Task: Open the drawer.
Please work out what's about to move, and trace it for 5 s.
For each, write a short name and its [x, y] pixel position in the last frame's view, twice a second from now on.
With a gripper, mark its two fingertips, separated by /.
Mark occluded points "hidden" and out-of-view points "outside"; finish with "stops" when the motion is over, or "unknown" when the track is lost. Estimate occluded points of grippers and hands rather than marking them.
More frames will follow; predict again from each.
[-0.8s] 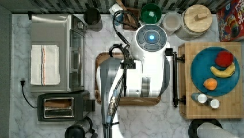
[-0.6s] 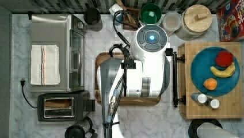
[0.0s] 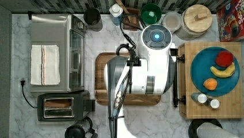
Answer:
gripper: [151, 70]/[137, 57] [160, 60]/[141, 55] [175, 62]/[157, 60] [188, 66]/[170, 63] [193, 66]/[175, 63] [188, 67]/[171, 64] [186, 70]/[169, 67] [183, 71]/[167, 67] [178, 73]/[163, 70] [178, 75]/[163, 71] [176, 74]/[161, 69]

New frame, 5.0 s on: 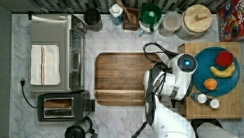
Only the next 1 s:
wooden drawer with black handle: [205, 80] [190, 80] [175, 80]
gripper: [176, 74]/[161, 69] [161, 75]/[147, 70] [141, 75]/[126, 72]

